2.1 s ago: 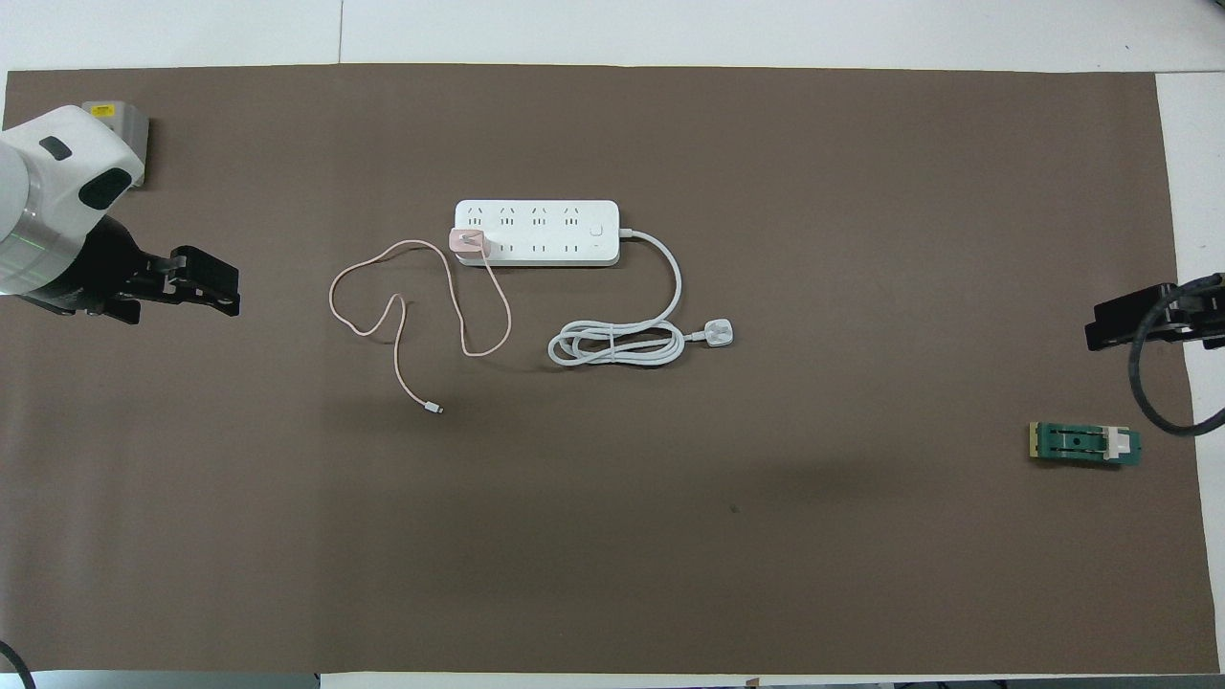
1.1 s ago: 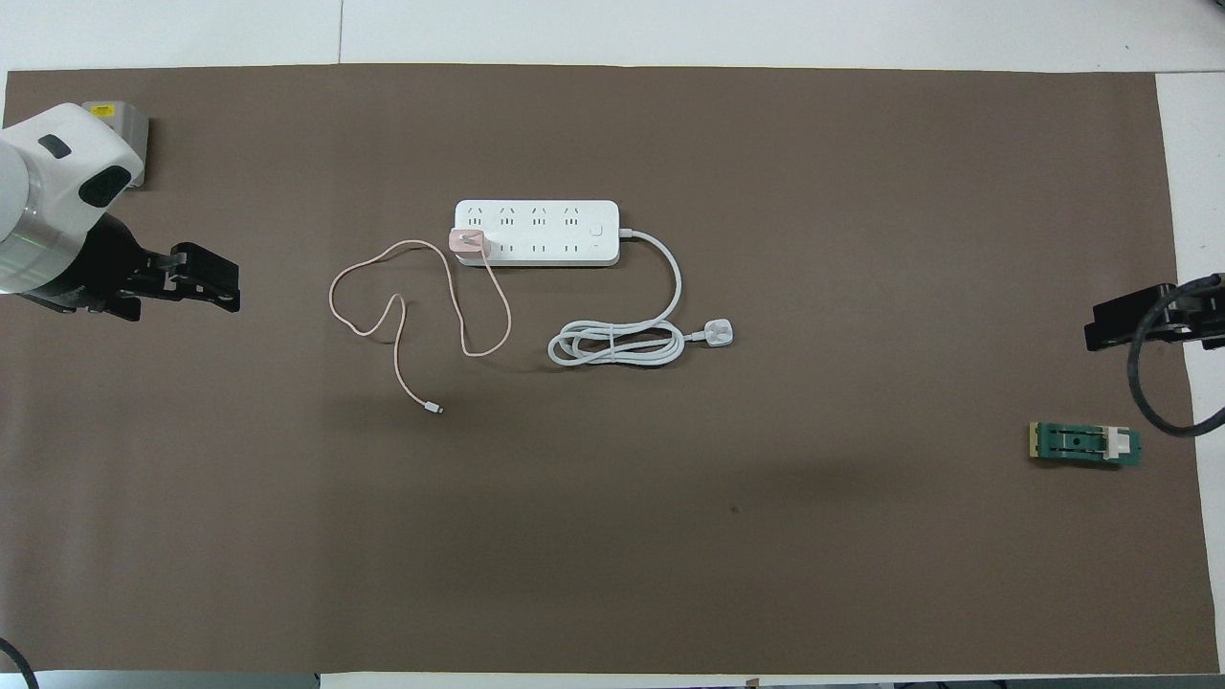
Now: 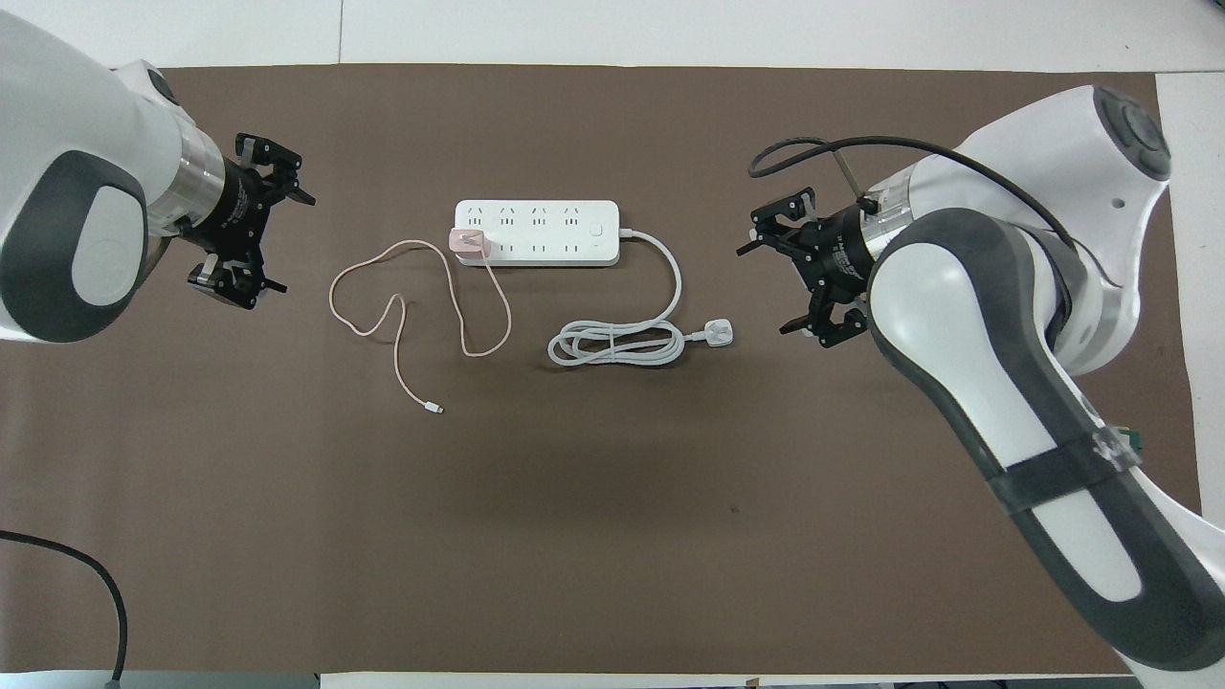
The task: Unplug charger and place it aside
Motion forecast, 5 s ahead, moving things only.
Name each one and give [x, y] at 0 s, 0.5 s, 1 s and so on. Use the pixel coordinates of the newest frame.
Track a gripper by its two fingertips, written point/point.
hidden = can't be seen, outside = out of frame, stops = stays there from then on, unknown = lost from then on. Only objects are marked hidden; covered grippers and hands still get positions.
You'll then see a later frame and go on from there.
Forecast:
pink charger with cable: [467, 241] [467, 241] [467, 241] [467, 241] [467, 241] [467, 241] [467, 241] [466, 240] [447, 238] [409, 253] [336, 312]
robot's left gripper: [299, 203]/[272, 283] [391, 202]/[389, 278] [459, 225]/[462, 294] [466, 223]/[467, 289] [466, 221]/[467, 287] [462, 220]/[463, 279] [460, 231]/[461, 253] [460, 231]/[461, 253] [429, 200]/[430, 224] [413, 242]/[400, 262] [325, 317]/[301, 327]
robot's right gripper: [790, 323]/[749, 253] [661, 291]/[649, 219] [626, 268]/[619, 200] [596, 253]/[588, 189] [589, 257]/[582, 195] [579, 259]/[573, 196] [587, 260]/[580, 198] [596, 256]/[589, 195] [595, 252]/[588, 190] [583, 255]/[576, 193] [579, 257]/[571, 194]

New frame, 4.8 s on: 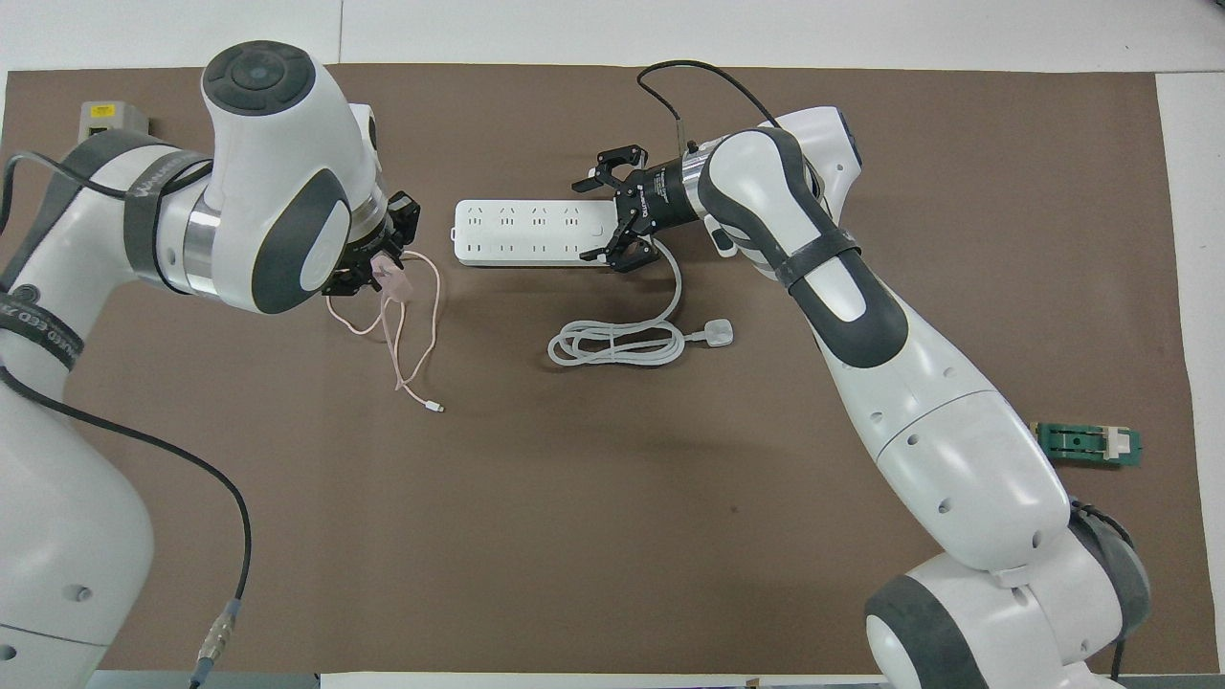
pink charger with cable: [389, 274] [278, 354] [273, 361] [256, 365] stops
robot's left gripper: [372, 279]/[351, 294] [289, 339]/[264, 345] [282, 344]/[241, 352] [250, 319]/[176, 325] [212, 295]/[130, 305] [151, 284]/[55, 305] [171, 305]/[75, 326] [183, 312]/[87, 330] [203, 318]/[108, 327] [195, 321]/[97, 329] [189, 315]/[90, 323]
robot's right gripper: [582, 255]/[574, 192] [582, 252]/[574, 188] [655, 223]/[638, 152] [751, 242]/[712, 175] [924, 241]/[855, 192] [1075, 233]/[991, 217] [1173, 247]/[1075, 252] [1204, 292]/[1100, 298] stops

